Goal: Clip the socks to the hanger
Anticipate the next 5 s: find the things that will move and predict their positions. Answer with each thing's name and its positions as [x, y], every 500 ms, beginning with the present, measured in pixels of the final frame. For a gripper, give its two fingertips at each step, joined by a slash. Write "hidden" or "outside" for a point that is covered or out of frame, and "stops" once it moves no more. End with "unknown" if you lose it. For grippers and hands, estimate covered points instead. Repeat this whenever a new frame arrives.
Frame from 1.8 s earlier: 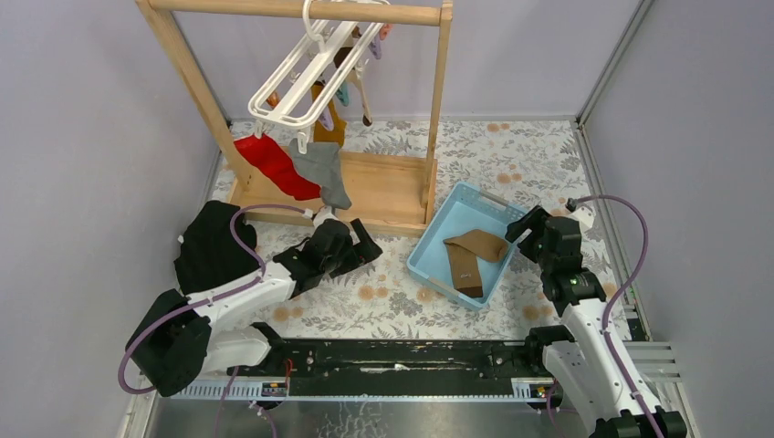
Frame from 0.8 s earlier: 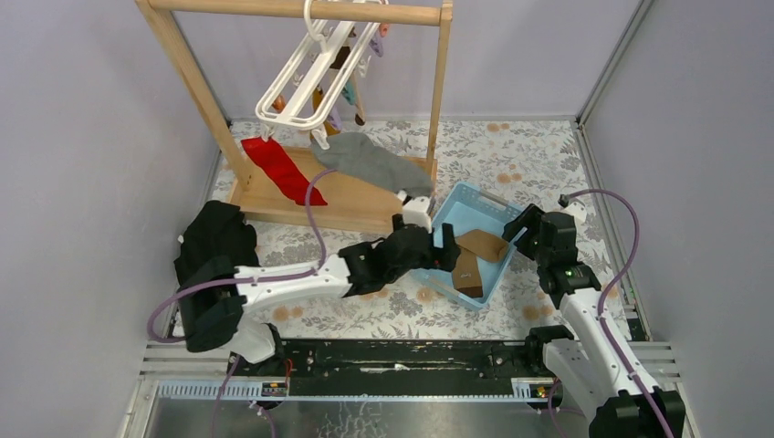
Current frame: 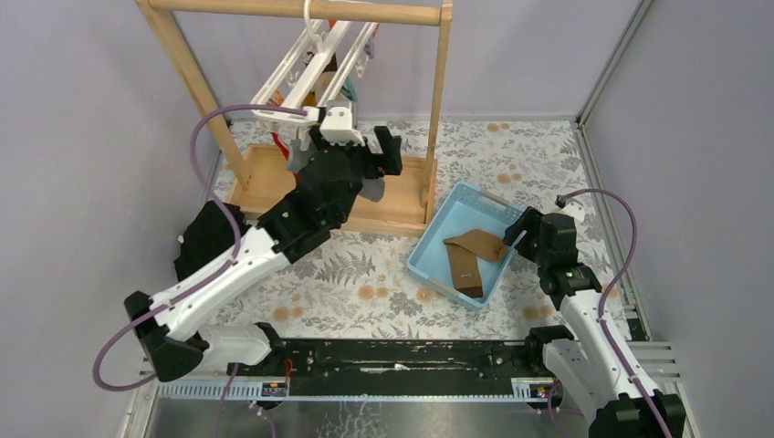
white clip hanger: [314, 68] [319, 64] [323, 60] [322, 60] [322, 61] [322, 61] [322, 62] [322, 62] [322, 63] [326, 63] [330, 64]
grey sock: [345, 169] hidden hidden hidden hidden [278, 175] [277, 176] [277, 177] [290, 175] [300, 180] [310, 180]
red sock: [288, 155] [272, 144] [282, 144] [279, 156] [276, 161] [272, 155] [256, 143] [253, 134] [259, 146] [270, 167] [274, 169]
mustard yellow sock: [327, 94] [332, 105] [335, 116] [336, 116] [337, 117] [340, 118] [341, 123] [340, 123] [338, 122] [348, 134] [351, 142]
cream and brown sock: [334, 75] [360, 84] [377, 91] [379, 91] [379, 91] [379, 93] [379, 92] [380, 92] [375, 82] [383, 96] [392, 118]
robot's left gripper: [358, 137]/[398, 137] [289, 142]/[329, 131] [267, 142]/[307, 128] [270, 141]/[310, 128] [261, 143]/[301, 129] [265, 147]/[305, 135] [265, 149]/[305, 137] [264, 150]/[304, 138] [264, 150]/[304, 138] [269, 150]/[309, 139] [296, 143]/[331, 137]
robot's right gripper: [508, 230]/[530, 242] [504, 228]/[526, 240] [484, 223]/[508, 228] [411, 156]/[436, 142] [346, 135]/[369, 116] [321, 117]/[343, 101] [315, 101]/[333, 90] [317, 101]/[334, 90] [330, 105]/[334, 103] [342, 101]/[347, 98] [342, 105]/[347, 102]

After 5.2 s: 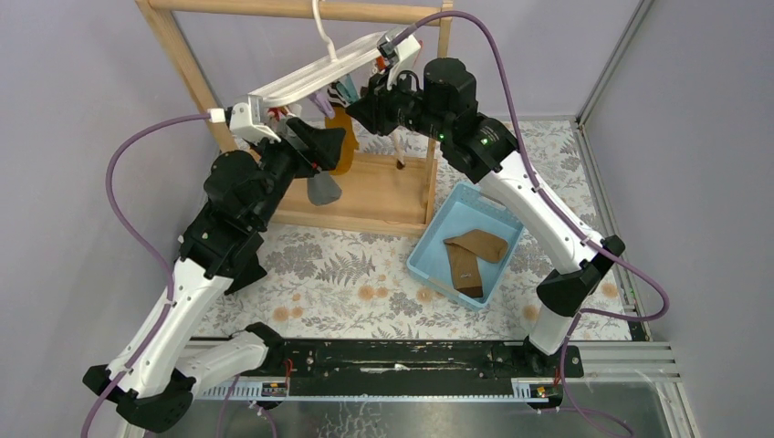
white clip hanger: [331, 65] [331, 64] [341, 65] [338, 65] [338, 65] [342, 65] [350, 63] stops
grey sock: [318, 174] [339, 163] [303, 185] [293, 163] [315, 171] [300, 171] [307, 144] [308, 160] [310, 162] [313, 165] [313, 169]
red sock: [269, 151] [279, 169] [294, 157] [286, 164] [274, 154] [293, 158] [296, 151] [281, 160] [277, 137] [273, 130] [271, 123]
mustard yellow sock: [341, 140] [346, 131] [345, 137] [359, 134] [342, 134] [366, 136] [379, 131] [365, 135] [357, 135] [355, 134] [368, 138]
cream and brown sock: [394, 127] [370, 115] [400, 115] [389, 108] [381, 113] [395, 111] [411, 114] [407, 119] [407, 119] [403, 121] [409, 117]
robot's left gripper: [309, 133]/[341, 127] [336, 114]/[357, 99] [293, 152]/[319, 134] [272, 194]/[305, 178] [313, 175]/[340, 164] [339, 134]/[364, 118] [334, 101]/[363, 84] [333, 114]/[356, 100] [351, 152]/[371, 143] [338, 104]/[369, 95] [351, 100]/[384, 92]
robot's right gripper: [347, 109]/[352, 105] [348, 110]/[352, 107] [354, 110]/[358, 106] [354, 112]/[358, 109] [352, 113]/[356, 110] [354, 115]/[358, 112] [361, 116]/[365, 113] stops

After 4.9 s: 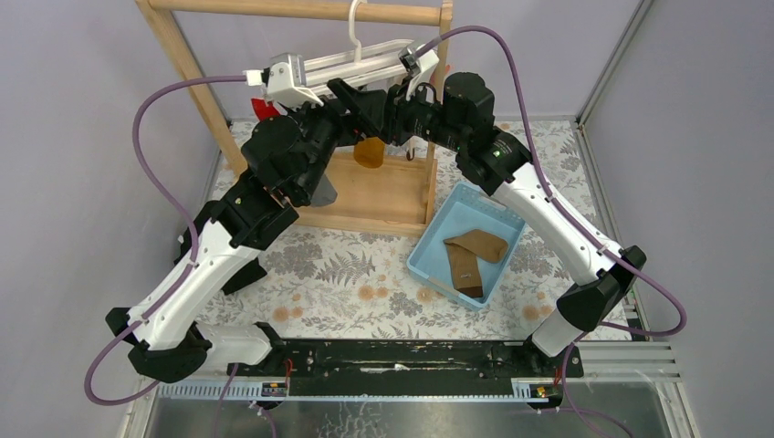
red sock: [271, 123] hidden hidden hidden [285, 136] [285, 134] [283, 130] [281, 128] [275, 125] [272, 123] hidden
robot's left gripper: [347, 97]/[380, 89] [342, 97]/[372, 87] [352, 99]/[379, 89] [351, 125]/[374, 116] [352, 110]/[373, 101] [356, 100]/[376, 91] [368, 98]/[385, 89] [366, 98]/[374, 94] [366, 100]/[373, 97] [360, 97]/[366, 94] [360, 97]/[366, 93]
robot's right gripper: [360, 119]/[364, 117] [363, 121]/[366, 119] [369, 121]/[372, 119] [368, 122]/[372, 119] [369, 117]/[373, 114] [369, 115]/[373, 112] [371, 120]/[374, 117] [368, 123]/[372, 120] [368, 125]/[371, 122] [382, 143]/[396, 130] [370, 142]/[383, 129]

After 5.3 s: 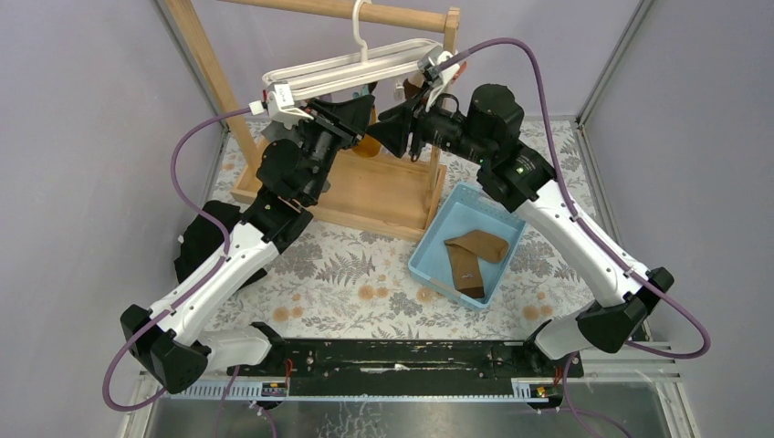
grey sock: [302, 160] [306, 161] [310, 163] [310, 164] [313, 164] [305, 154] [303, 152] [306, 156] [311, 159] [313, 156] [332, 162]
red sock: hidden hidden hidden hidden hidden hidden hidden [283, 123] [284, 126] [290, 135] [295, 156]
cream and brown sock: [414, 116] [414, 116] [414, 116] [416, 110] [420, 104] [419, 104] [418, 104] [415, 101] [416, 99] [413, 99] [403, 105]
robot's left gripper: [360, 97]/[366, 93] [359, 96]/[365, 92] [360, 95]/[365, 91] [362, 98]/[367, 94] [370, 95]/[375, 91] [354, 126]/[377, 114] [296, 166]/[324, 154] [260, 174]/[291, 160] [254, 176]/[284, 162] [266, 172]/[296, 160] [314, 130]/[340, 121]
robot's right gripper: [366, 128]/[378, 116] [359, 127]/[369, 117] [360, 123]/[360, 123] [364, 130]/[374, 121] [366, 126]/[378, 117] [372, 126]/[385, 117] [375, 117]/[387, 109] [331, 124]/[344, 113] [319, 124]/[328, 118] [324, 123]/[328, 120] [327, 124]/[331, 121]

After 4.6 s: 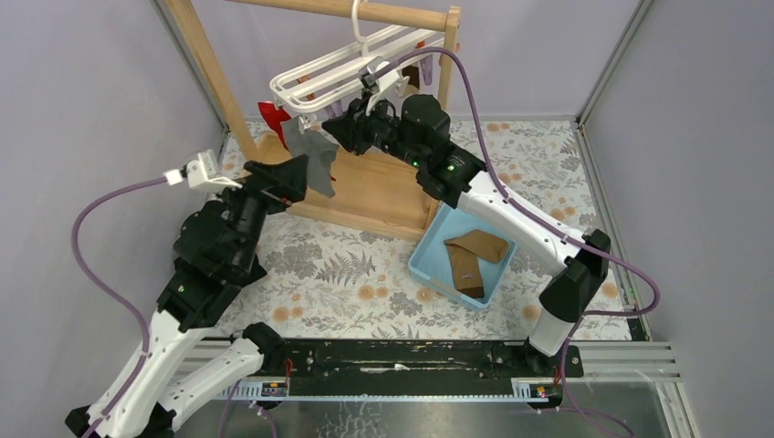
grey sock: [312, 155] [336, 163] [332, 165] [327, 167] [317, 163] [311, 161] [312, 163] [310, 161] [311, 162] [312, 159] [337, 166]
red sock: [291, 137] [296, 161] [297, 157] [299, 154] [305, 153] [313, 157] [311, 159] [302, 154] [302, 154] [304, 149] [289, 140]
cream and brown sock: [411, 99] [402, 106] [400, 105] [398, 104] hidden hidden hidden hidden [405, 119] hidden [422, 109]
robot's left gripper: [279, 166]/[309, 156] [310, 122]/[335, 113] [285, 109]/[304, 99] [334, 124]/[359, 114] [337, 118]/[366, 110] [334, 114]/[363, 107] [318, 113]/[347, 104] [333, 109]/[362, 103] [337, 107]/[358, 103] [341, 104]/[359, 101] [347, 100]/[349, 100]
robot's right gripper: [325, 123]/[329, 120] [327, 124]/[331, 121] [329, 127]/[332, 124] [332, 127]/[335, 124] [341, 126]/[345, 123] stops

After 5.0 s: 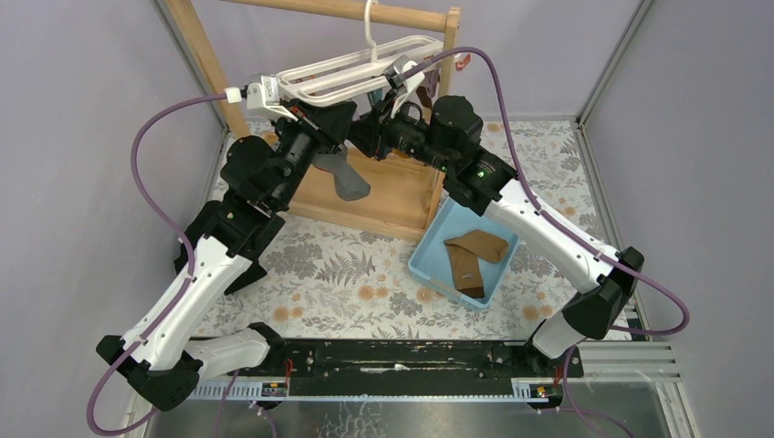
grey sock: [339, 167] [323, 169] stops
red sock: [288, 139] [288, 151] [291, 151] stops
robot's right gripper: [339, 129]/[342, 125] [337, 136]/[346, 127] [368, 180]/[387, 164] [460, 190]/[482, 188] [470, 236]/[491, 236] [472, 251]/[494, 250] [484, 258]/[484, 258] [468, 242]/[490, 241] [470, 250]/[477, 249] [459, 237]/[486, 236] [464, 252]/[475, 252]

